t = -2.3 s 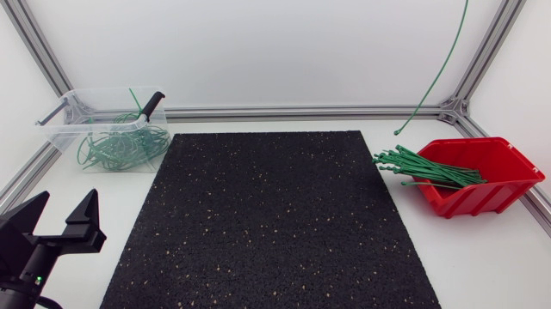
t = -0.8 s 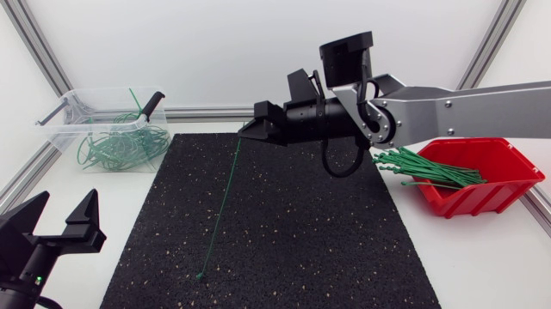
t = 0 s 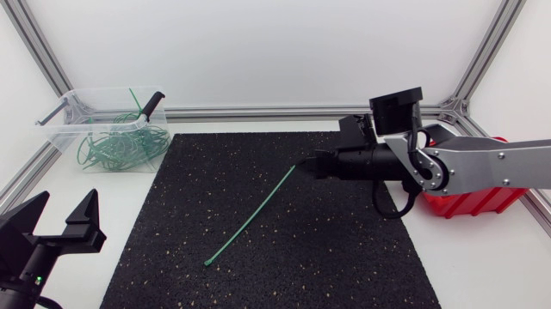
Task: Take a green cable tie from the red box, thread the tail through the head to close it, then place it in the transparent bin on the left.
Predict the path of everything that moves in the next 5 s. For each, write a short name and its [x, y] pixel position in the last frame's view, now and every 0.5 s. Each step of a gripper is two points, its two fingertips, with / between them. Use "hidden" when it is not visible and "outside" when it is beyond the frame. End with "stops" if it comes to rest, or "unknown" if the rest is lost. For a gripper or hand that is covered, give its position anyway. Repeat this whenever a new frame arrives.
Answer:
green cable tie: [251, 218] [251, 221] [251, 221] [251, 221] [251, 221] [251, 221] [251, 221] [262, 223] [269, 221] [293, 191] [313, 159]
robot's left gripper: [53, 187]/[104, 186] [53, 187]/[104, 186] [53, 187]/[104, 186] [53, 187]/[104, 186] [53, 187]/[104, 186] [53, 187]/[104, 186] [53, 187]/[104, 186] [53, 187]/[104, 186] [57, 187]/[108, 187] [53, 182]/[104, 182] [72, 164]/[120, 170]
robot's right gripper: [298, 168]/[309, 168] [285, 180]/[308, 156] [266, 232]/[271, 190] [250, 260]/[240, 218] [231, 273]/[215, 235] [223, 272]/[209, 239] [219, 271]/[212, 257] [218, 265]/[214, 258] [222, 247]/[221, 245] [248, 193]/[247, 191] [268, 157]/[267, 154]

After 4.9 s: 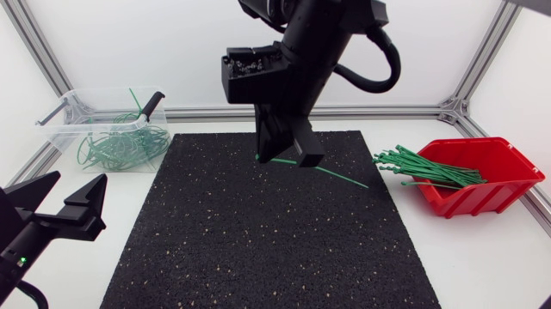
green cable tie: [313, 167] [310, 138] [293, 148] [272, 190] [262, 228] [248, 240] [236, 246] [227, 244] [219, 246] [214, 257] [213, 248]
robot's left gripper: [64, 168]/[113, 172] [105, 145]/[143, 153] [151, 143]/[179, 165] [188, 154]/[201, 188] [200, 188]/[202, 225] [208, 195]/[200, 239] [213, 204]/[201, 247] [208, 214]/[202, 233] [199, 216]/[199, 218] [209, 227]/[209, 227] [208, 224]/[208, 224]
robot's right gripper: [266, 166]/[266, 164] [267, 112]/[266, 109] [254, 128]/[254, 126] [225, 160]/[225, 158] [206, 210]/[205, 208] [196, 229]/[195, 228] [182, 214]/[180, 212] [186, 209]/[184, 207] [185, 211]/[183, 209] [215, 216]/[196, 196] [208, 234]/[201, 194]

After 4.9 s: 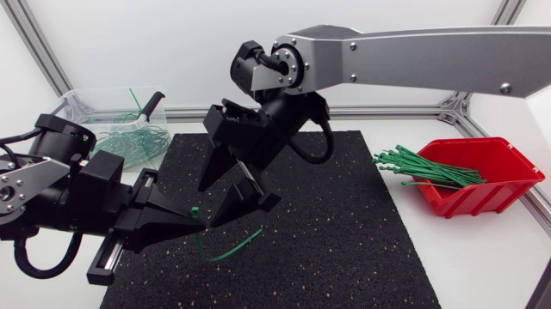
green cable tie: [215, 256] [204, 219] [208, 206] [211, 194] [214, 188] [216, 192] [217, 192] [215, 191] [214, 190] [212, 191] [211, 196]
robot's left gripper: [209, 226]/[209, 226] [201, 179]/[201, 180] [207, 147]/[207, 147] [208, 141]/[208, 141] [213, 143]/[213, 143] [213, 138]/[212, 144] [208, 129]/[208, 139] [209, 128]/[208, 133] stops
robot's right gripper: [214, 231]/[202, 192] [217, 214]/[218, 176] [206, 195]/[214, 164] [200, 175]/[205, 164] [202, 166]/[203, 165] [206, 160]/[206, 160] [206, 156]/[206, 156] [204, 153]/[204, 153] [204, 155]/[204, 155] stops

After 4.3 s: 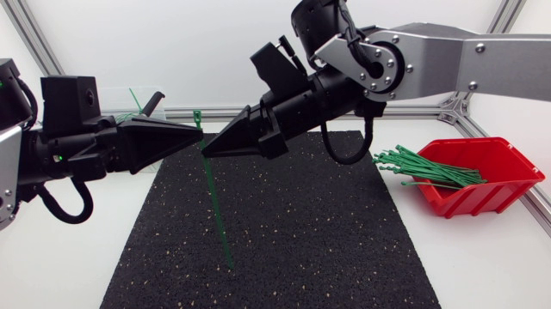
green cable tie: [213, 189] [212, 194] [211, 200] [210, 205] [208, 206] [206, 207] [209, 212] [210, 215] [204, 216] stops
robot's left gripper: [209, 129]/[208, 131] [208, 129]/[208, 130] [209, 129]/[209, 129] [216, 135]/[216, 135] [217, 136]/[217, 136] [220, 137]/[220, 137] [230, 141]/[230, 141] [230, 143]/[230, 143] [231, 146]/[231, 146] [233, 152]/[233, 152] [234, 156]/[234, 156]
robot's right gripper: [204, 154]/[204, 154] [205, 158]/[205, 158] [208, 156]/[211, 151] [257, 166]/[266, 146] [262, 178]/[266, 150] [236, 188]/[229, 158] [222, 186]/[210, 162] [223, 203]/[212, 189] [208, 249]/[199, 240] [200, 267]/[191, 258] [197, 267]/[187, 259]

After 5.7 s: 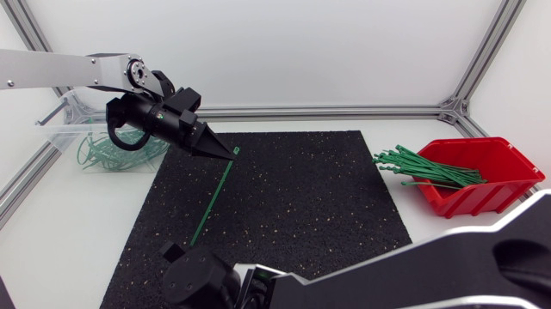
green cable tie: [204, 221] [204, 221] [204, 221] [202, 221] [199, 224] [196, 225] [194, 226] [210, 217] [226, 208] [241, 201] [257, 202]
robot's left gripper: [240, 155]/[240, 155] [240, 156]/[240, 156] [239, 156]/[239, 156] [239, 153]/[239, 153] [236, 154]/[236, 154] [236, 154]/[236, 154] [234, 152]/[234, 152] [222, 142]/[222, 142] [229, 144]/[229, 144] [244, 152]/[244, 152] [256, 155]/[256, 155]
robot's right gripper: [188, 263]/[179, 254] [189, 268]/[179, 260] [185, 272]/[179, 267] [176, 270]/[171, 267] [169, 264]/[164, 260] [166, 261]/[165, 260] [153, 261]/[153, 260] [187, 248]/[187, 248] [204, 238]/[204, 238] [232, 229]/[232, 229] [252, 228]/[252, 228]

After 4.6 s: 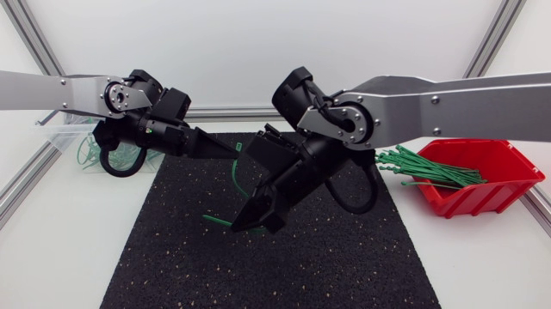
green cable tie: [244, 199] [260, 202] [275, 203] [290, 198] [304, 194] [323, 195] [334, 182] [318, 165] [313, 150] [307, 140] [299, 137]
robot's left gripper: [244, 153]/[244, 153] [262, 154]/[262, 154] [264, 154]/[264, 154] [274, 147]/[274, 147] [296, 150]/[296, 150] [296, 152]/[296, 152] [304, 146]/[304, 146] [296, 126]/[296, 126] [288, 121]/[288, 121] [286, 117]/[286, 117] [278, 107]/[278, 107]
robot's right gripper: [233, 231]/[233, 231] [257, 226]/[257, 226] [269, 219]/[269, 219] [275, 207]/[275, 207] [297, 191]/[297, 191] [326, 187]/[326, 187] [331, 162]/[331, 162] [301, 138]/[301, 138] [295, 107]/[295, 107] [293, 90]/[293, 90] [281, 98]/[281, 98]

